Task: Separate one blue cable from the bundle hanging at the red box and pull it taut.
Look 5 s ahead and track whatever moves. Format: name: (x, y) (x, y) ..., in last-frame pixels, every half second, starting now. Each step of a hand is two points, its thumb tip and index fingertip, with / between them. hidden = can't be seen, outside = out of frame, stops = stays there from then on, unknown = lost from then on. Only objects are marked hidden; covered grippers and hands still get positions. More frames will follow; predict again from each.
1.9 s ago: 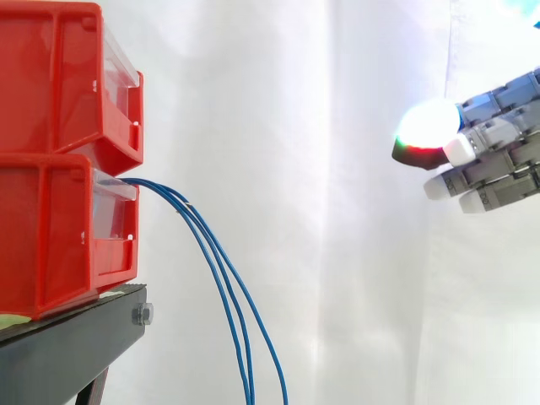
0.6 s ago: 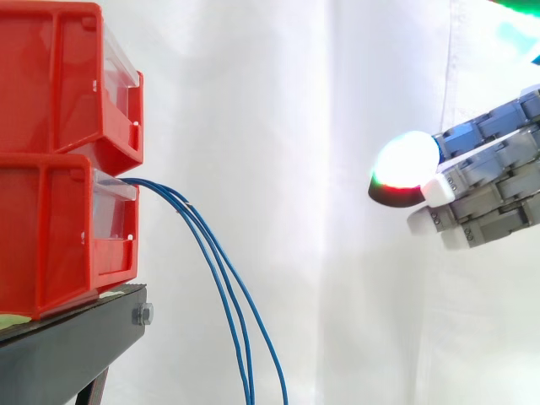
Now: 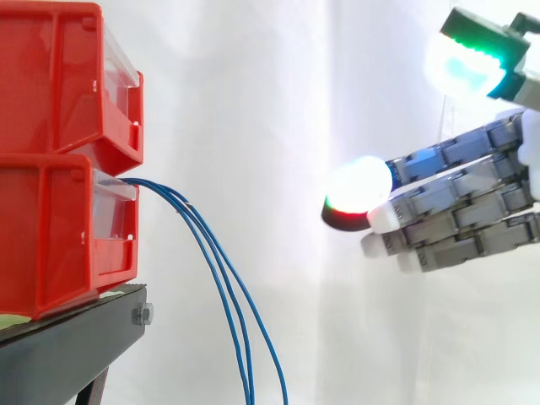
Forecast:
blue cable: (213, 271) (213, 271) (213, 271) (213, 271) (210, 271) (208, 269) (222, 262) (243, 252) (261, 240) (277, 242) (294, 217)
blue cable: (220, 265) (220, 265) (220, 265) (220, 265) (219, 265) (222, 259) (232, 252) (248, 243) (263, 231) (278, 233) (300, 220)
blue cable: (230, 266) (230, 266) (230, 266) (230, 266) (231, 266) (235, 264) (250, 254) (267, 246) (278, 236) (289, 242) (305, 226)
five-fingered robot hand: (433, 59)/(334, 191) (393, 105)/(298, 228) (332, 165)/(241, 285) (293, 193)/(201, 316) (279, 180)/(183, 316) (272, 132)/(165, 274) (262, 111)/(156, 237) (255, 114)/(165, 216) (251, 140)/(185, 206) (265, 193)/(216, 219) (256, 150)/(236, 200)

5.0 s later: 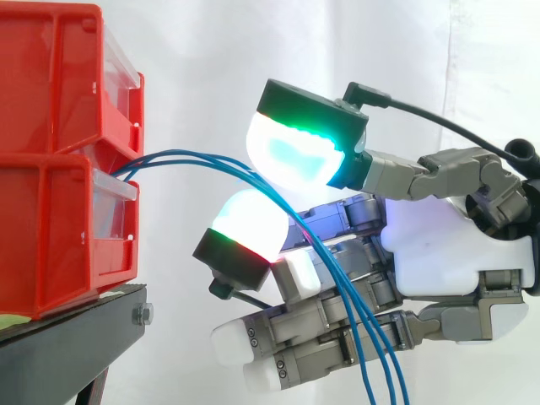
blue cable: (294, 217) (257, 234) (219, 252) (181, 269) (181, 269) (179, 269) stops
blue cable: (300, 220) (302, 213) (305, 207) (308, 200) (303, 200) (306, 198) (313, 193) (307, 192) (312, 190) (316, 189) (320, 181)
blue cable: (305, 226) (309, 220) (313, 213) (316, 207) (310, 206) (313, 204) (320, 200) (314, 197) (321, 197) (322, 195) (327, 186)
five-fingered robot hand: (256, 150)/(236, 200) (259, 150)/(243, 194) (261, 150)/(249, 188) (263, 149)/(256, 181) (260, 146)/(254, 184) (260, 146)/(255, 180) (265, 144)/(259, 173) (266, 128)/(261, 175) (265, 150)/(264, 174) (289, 162)/(278, 180) (287, 151)/(283, 172)

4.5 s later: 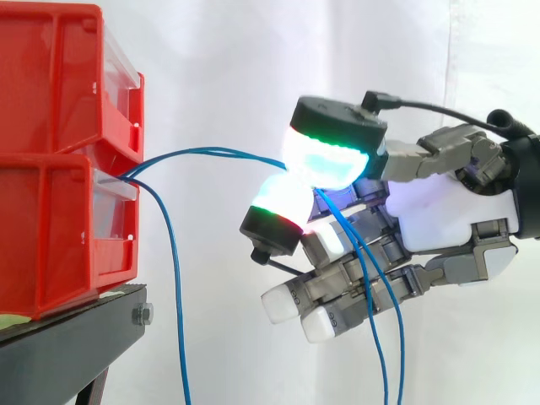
blue cable: (316, 189) (320, 181) (325, 172) stops
blue cable: (322, 195) (327, 186) (331, 176) (333, 173) (334, 176) (336, 176) (334, 176) stops
five-fingered robot hand: (289, 162)/(278, 180) (287, 151)/(283, 172) (285, 139)/(288, 163) (285, 121)/(289, 160) (284, 118)/(288, 161) (281, 139)/(290, 162) (283, 137)/(291, 163) (285, 136)/(291, 163) (289, 136)/(292, 163) (294, 137)/(292, 163) (299, 138)/(293, 162)

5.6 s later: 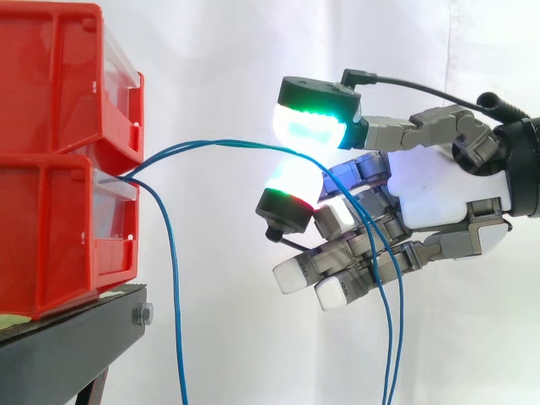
blue cable: (326, 171) (324, 171) (325, 175) (314, 186) (311, 188) (312, 188) (330, 184) (337, 181) (335, 180) (332, 179) (333, 174)
blue cable: (331, 175) (329, 172) (332, 172) (326, 173) (315, 191) (316, 191) (333, 186) (340, 182) (339, 181) (336, 181) (336, 175)
five-fingered robot hand: (283, 137)/(292, 165) (283, 139)/(292, 166) (288, 143)/(292, 163) (305, 128)/(284, 160) (278, 131)/(281, 171) (283, 130)/(281, 170) (290, 141)/(282, 171) (290, 138)/(282, 169) (290, 139)/(282, 168) (287, 142)/(285, 165) (289, 135)/(281, 155)

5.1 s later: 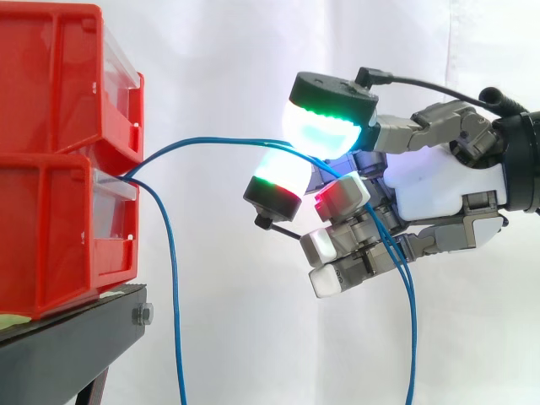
blue cable: (333, 173) (337, 171) (336, 170) (335, 169) (334, 169) (335, 173) (334, 170) (341, 161) (351, 152) (362, 143) (367, 136)
blue cable: (336, 174) (340, 172) (339, 172) (338, 171) (338, 169) (338, 173) (340, 170) (348, 160) (358, 148) (368, 137) (370, 131)
five-fingered robot hand: (289, 133)/(280, 153) (283, 118)/(281, 151) (284, 122)/(282, 150) (285, 125)/(282, 149) (287, 132)/(282, 148) (298, 119)/(280, 150) (297, 114)/(285, 149) (296, 112)/(294, 140) (302, 100)/(303, 129) (308, 88)/(311, 119) (306, 91)/(313, 114)

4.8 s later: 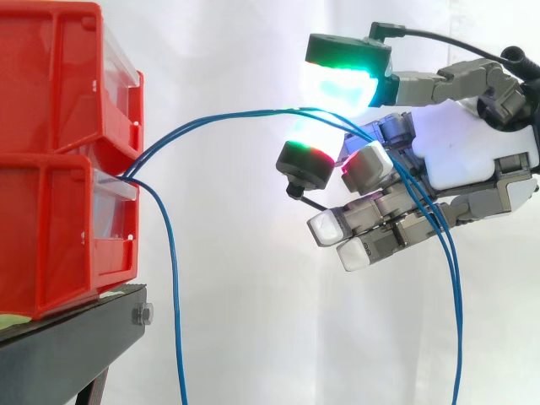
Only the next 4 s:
blue cable: (175, 269) (175, 269) (175, 269) (188, 269) (181, 269) stops
blue cable: (365, 138) (369, 132) (291, 202) (240, 256) (235, 261) stops
blue cable: (369, 137) (372, 122) (363, 121) (358, 116) (344, 106) (352, 143) (345, 161) (346, 164) (347, 168)
five-fingered robot hand: (307, 93)/(314, 117) (305, 89)/(310, 110) (300, 68)/(300, 89) (300, 66)/(303, 88) (294, 59)/(298, 83) (301, 94)/(303, 116) (296, 119)/(298, 140) (296, 124)/(299, 145) (297, 129)/(300, 150)

